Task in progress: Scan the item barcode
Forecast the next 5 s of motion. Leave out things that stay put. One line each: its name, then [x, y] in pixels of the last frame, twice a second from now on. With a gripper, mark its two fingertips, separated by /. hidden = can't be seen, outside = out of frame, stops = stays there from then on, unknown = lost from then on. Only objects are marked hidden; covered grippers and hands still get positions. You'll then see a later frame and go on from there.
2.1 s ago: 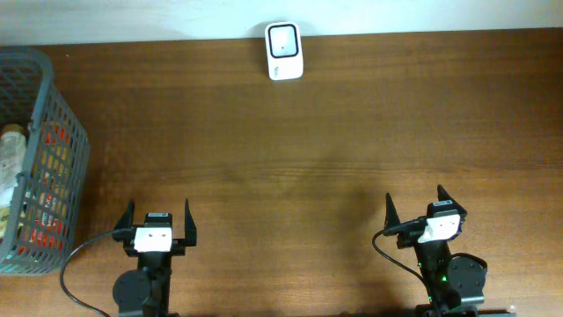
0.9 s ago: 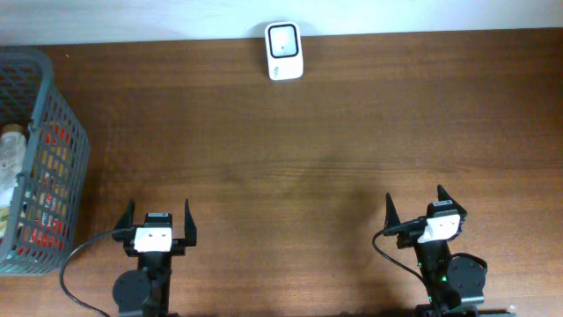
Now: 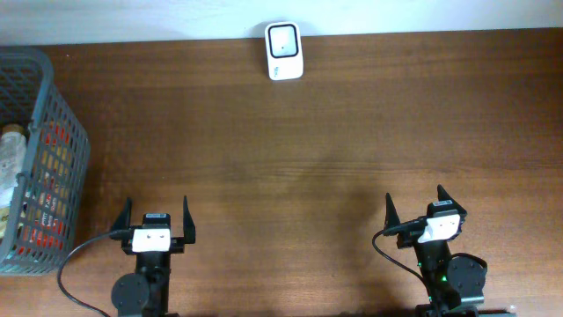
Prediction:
white tube with gold cap: [9, 167] [9, 167] [9, 167] [9, 167] [9, 167] [17, 155] [180, 124] [299, 166] [339, 185] stops
robot's left gripper: [130, 199]/[181, 199] [127, 143]/[182, 151] [6, 56]/[75, 48] outside/[13, 123] outside/[27, 157] [5, 135]/[9, 133] [168, 99]/[173, 98] [321, 177]/[331, 177] [129, 38]/[183, 28] outside [20, 198]/[27, 191]

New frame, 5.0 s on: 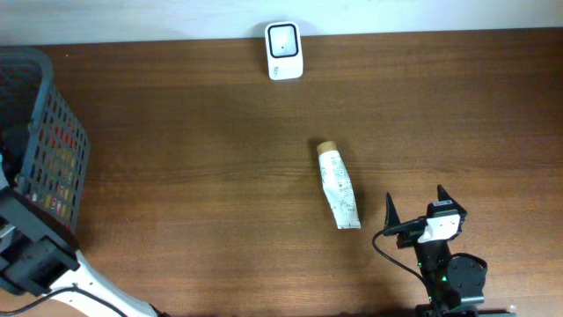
small teal tissue pack: hidden [19, 182] hidden hidden hidden hidden [282, 171] stops
orange spaghetti packet: [49, 186] [49, 186] [49, 186] [49, 186] [49, 186] [49, 186] [49, 186] [49, 186] [49, 186] [70, 168] [104, 139]
robot's left gripper: [20, 198]/[28, 190] [21, 194]/[21, 194] outside/[15, 170] [16, 191]/[29, 181] outside [267, 151]/[267, 151] [173, 65]/[208, 58] outside [19, 171]/[50, 151] [36, 175]/[72, 163] [32, 156]/[37, 154]

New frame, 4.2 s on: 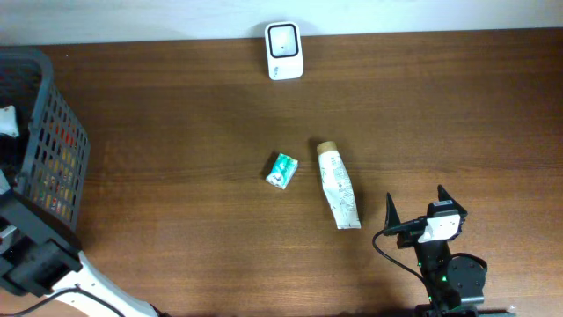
orange spaghetti packet: [49, 186] [83, 157] [117, 127] [183, 128] [240, 171] [252, 186] stops
robot's left gripper: [17, 166]/[58, 150] [45, 165]/[48, 164] outside [197, 105]/[204, 105] [234, 160]/[271, 153] [32, 67]/[86, 41] outside/[28, 107] outside outside outside outside

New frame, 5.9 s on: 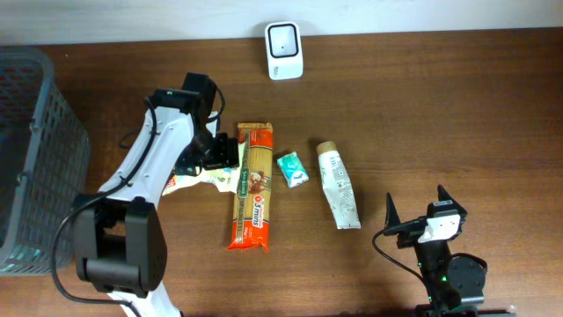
light teal wipes pouch: hidden hidden hidden hidden hidden hidden [281, 164] [290, 191] [296, 212] stops
robot's left gripper: [198, 173]/[235, 167] [42, 92]/[86, 64] outside outside/[11, 238] [1, 257]/[1, 257] [33, 94]/[33, 94] [278, 159]/[278, 159] [290, 190]/[290, 190] [228, 122]/[269, 123] [9, 81]/[71, 74] [9, 81]/[71, 74]

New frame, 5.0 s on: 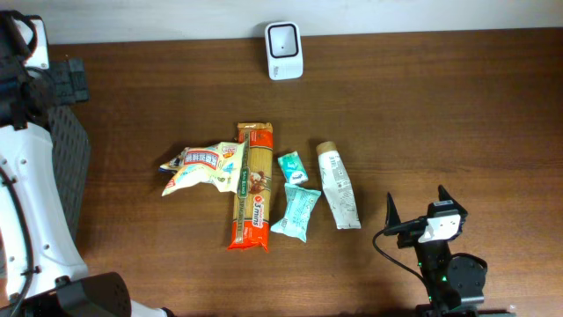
white tube with gold cap: [339, 185] [339, 185] [337, 184] [349, 184] [359, 183] [357, 181] [354, 177] [353, 178] [352, 179] hidden hidden
robot's right gripper: [390, 194]/[436, 187] [356, 162]/[391, 152] [339, 181]/[349, 181] [357, 179]/[358, 179] [353, 162]/[388, 166] [352, 195]/[354, 195] [337, 196]/[357, 192] [360, 174]/[378, 176] [350, 184]/[357, 185] [355, 162]/[355, 162] [343, 113]/[343, 112]

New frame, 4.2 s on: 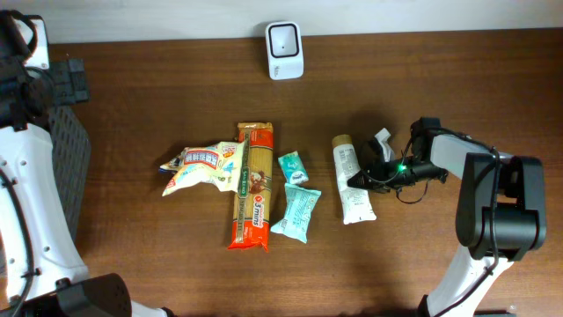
white tube with gold cap: [352, 180] hidden hidden hidden [300, 33] hidden [421, 152] [438, 159] [454, 165] [458, 167] [458, 167]
light teal wipes pouch: [296, 212] [296, 212] [296, 212] [296, 212] [296, 212] [296, 212] [296, 212] [296, 212] [296, 212] [296, 213] [305, 204]
robot's right gripper: [350, 184]/[351, 184] [340, 132]/[341, 131] [331, 106]/[331, 106] [297, 24]/[298, 23] [305, 41]/[306, 40] [311, 44]/[311, 44] [405, 134]/[405, 134] [433, 159]/[448, 162] [344, 136]/[363, 131] [294, 208]/[306, 192] [302, 209]/[303, 209]

